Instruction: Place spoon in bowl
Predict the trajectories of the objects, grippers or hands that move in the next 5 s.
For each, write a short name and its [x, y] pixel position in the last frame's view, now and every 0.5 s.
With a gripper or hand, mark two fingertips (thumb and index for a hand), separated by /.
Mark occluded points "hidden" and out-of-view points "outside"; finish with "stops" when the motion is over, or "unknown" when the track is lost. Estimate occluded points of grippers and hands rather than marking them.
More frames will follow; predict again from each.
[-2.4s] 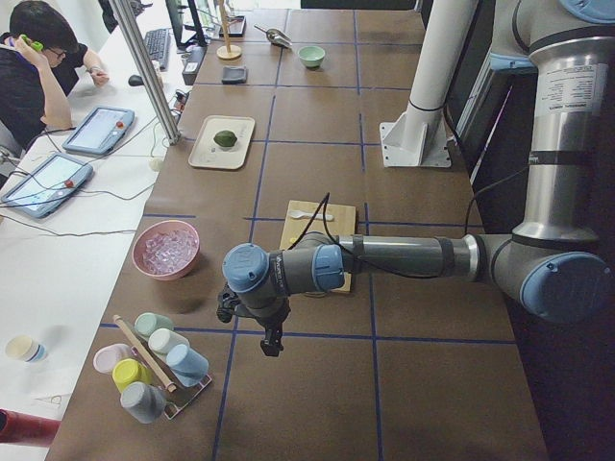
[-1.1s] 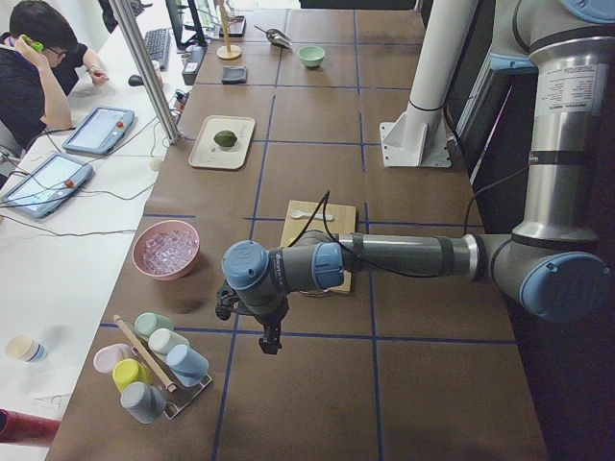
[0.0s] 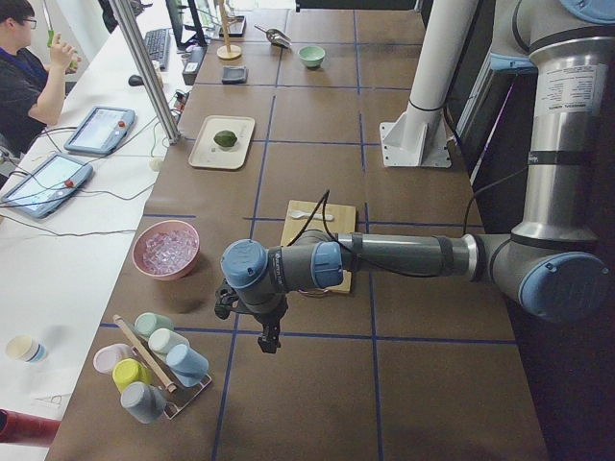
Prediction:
light green bowl: [311, 57] [311, 57] [311, 57] [312, 57] [312, 57] [313, 57] [310, 58] [303, 62] [299, 74] [305, 115] [305, 128]
green-handled tool: [56, 43] [72, 59] [89, 75] [97, 82] stops
hand on the left: [51, 42]/[59, 35] [53, 46]/[60, 41] [56, 51]/[61, 48] [52, 52]/[57, 50] [41, 50]/[48, 47] [31, 47]/[39, 43] [25, 46]/[33, 41] stops
hand on the right: [70, 61]/[78, 61] [80, 68]/[89, 68] [90, 75]/[100, 75] [84, 75]/[92, 74] [62, 66]/[66, 63] [39, 58]/[39, 53] [27, 53]/[24, 47] stops
robot's left gripper: [277, 345]/[284, 310] [276, 344]/[284, 308] [277, 342]/[284, 307] [279, 341]/[286, 306] [280, 341]/[287, 306] [279, 339]/[286, 304] [277, 335]/[284, 300] [270, 324]/[279, 290] [266, 317]/[276, 283] stops
robot's right gripper: [300, 15]/[302, 10] [305, 30]/[308, 24] [311, 44]/[313, 37] [313, 49]/[315, 42] [315, 54]/[317, 46] [316, 54]/[317, 51] [314, 48]/[314, 48] [305, 45]/[305, 44] [306, 75]/[306, 74] [312, 113]/[312, 112] [311, 126]/[311, 126]

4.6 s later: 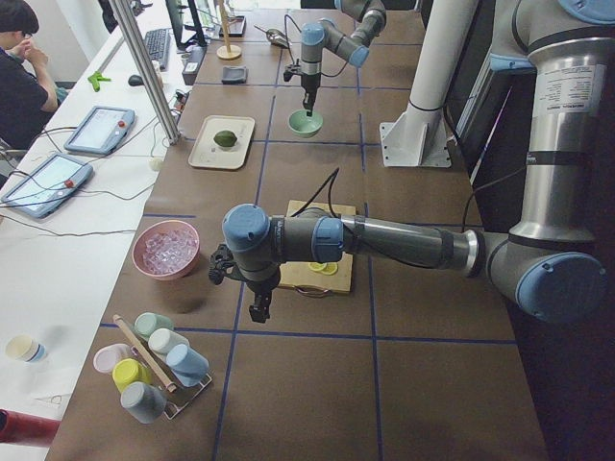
robot's left gripper: [266, 316]/[276, 283] [265, 315]/[274, 281] [265, 315]/[274, 281] [265, 314]/[274, 281] [261, 298]/[271, 266] [277, 238]/[284, 212] [293, 223]/[297, 201] [300, 217]/[303, 197] [300, 221]/[303, 203] [302, 224]/[305, 208] [304, 224]/[306, 209]
robot's right gripper: [311, 117]/[311, 117] [311, 127]/[311, 126] [311, 126]/[311, 125] [309, 126]/[312, 120] [303, 118]/[309, 108] [296, 96]/[301, 85] [288, 73]/[290, 63] [285, 56]/[285, 46] [285, 50]/[285, 41] stops

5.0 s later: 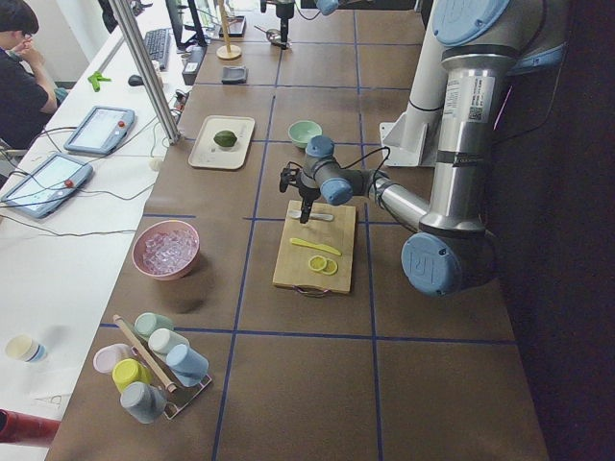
white spoon: [311, 215] [311, 215] [311, 214] [313, 205] [316, 181] [318, 136] [318, 122] [317, 121] [315, 125] [314, 129] [312, 133]
hand on the left: [23, 44]/[30, 38] [23, 44]/[30, 38] [23, 44]/[30, 38] [23, 44]/[30, 38] [23, 44]/[30, 38] [23, 44]/[30, 38] [25, 45]/[32, 40] [27, 47]/[35, 43] [29, 49]/[37, 45] stops
robot's left gripper: [304, 224]/[306, 209] [307, 223]/[310, 210] [310, 219]/[311, 212] [313, 216]/[313, 212] [316, 180]/[316, 177] [319, 132]/[318, 130] [319, 126]/[318, 124] [319, 125]/[318, 122] [318, 129]/[314, 114] [310, 132]/[304, 114] [295, 151]/[295, 132]
robot's right gripper: [285, 51]/[285, 41] [285, 51]/[285, 41] [285, 51]/[285, 41] [285, 51]/[285, 41] [285, 50]/[285, 40] [285, 43]/[285, 34] [285, 31]/[284, 23] [285, 27]/[284, 19] [286, 26]/[285, 18] [293, 20]/[291, 12] [309, 5]/outside

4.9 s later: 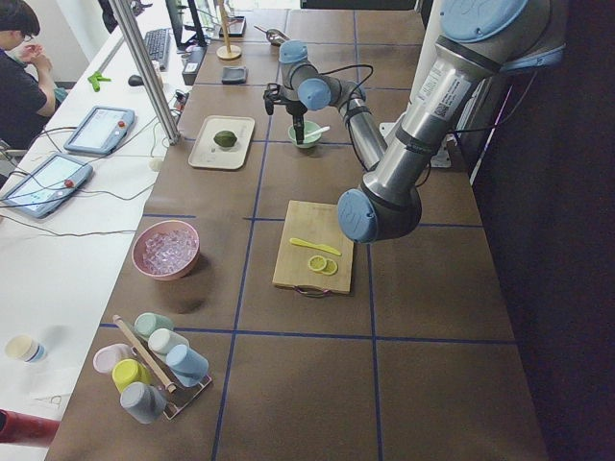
robot's left gripper: [301, 145]/[299, 126] [278, 178]/[281, 157] [262, 228]/[270, 204] [249, 297]/[260, 266] [259, 346]/[268, 310] [265, 352]/[274, 316] [265, 352]/[274, 315] [267, 354]/[274, 317] stops

